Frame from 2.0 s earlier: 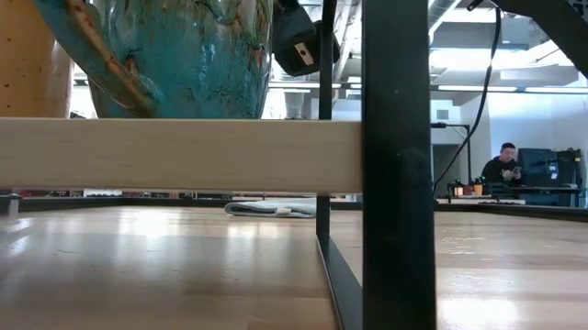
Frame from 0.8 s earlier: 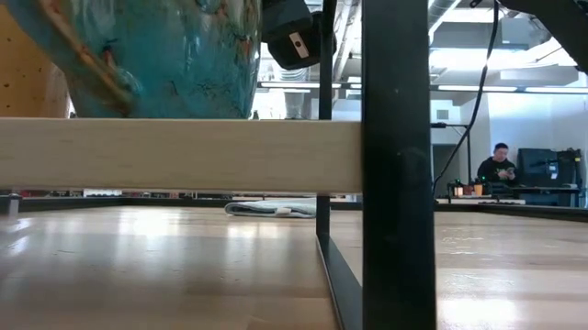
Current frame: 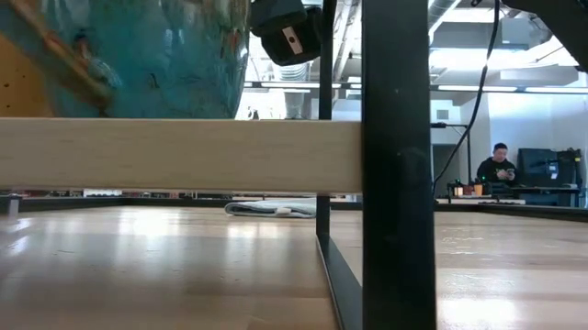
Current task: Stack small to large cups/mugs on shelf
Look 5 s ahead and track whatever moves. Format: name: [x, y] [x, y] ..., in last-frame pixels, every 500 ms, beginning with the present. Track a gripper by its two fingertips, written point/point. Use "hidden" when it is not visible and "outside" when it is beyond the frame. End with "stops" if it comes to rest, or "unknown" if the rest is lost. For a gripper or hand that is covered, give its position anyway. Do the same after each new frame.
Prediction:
robot's left gripper: [151, 72]/[142, 58] [151, 73]/[142, 58] [151, 73]/[142, 58] [151, 73]/[141, 58] [149, 73]/[139, 58] [149, 73]/[139, 58] [161, 64]/[157, 52] outside outside [180, 22]/[183, 0] [190, 46]/[192, 28]
robot's right gripper: outside/[233, 33] outside/[228, 29] outside/[237, 33] outside/[252, 42] outside/[252, 39] outside/[253, 32] outside outside outside outside [478, 15]/[475, 28]

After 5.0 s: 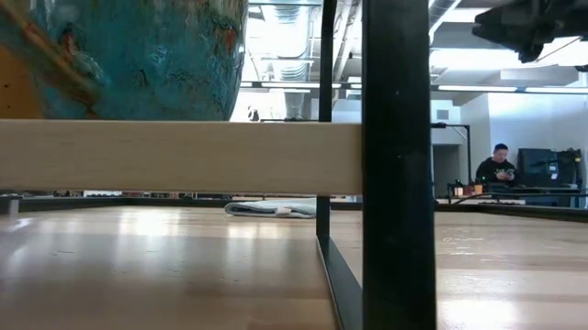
robot's left gripper: [190, 46]/[192, 28] [178, 79]/[181, 65] [179, 104]/[183, 91] [167, 115]/[174, 105] [163, 115]/[169, 104] stops
robot's right gripper: [478, 15]/[475, 28] [459, 40]/[458, 53] [452, 61]/[452, 73] [451, 67]/[452, 79] [454, 57]/[455, 70] [453, 63]/[452, 75] [453, 63]/[452, 75] [452, 67]/[451, 79] [448, 90]/[448, 101] [448, 96]/[448, 106] [448, 96]/[448, 106]

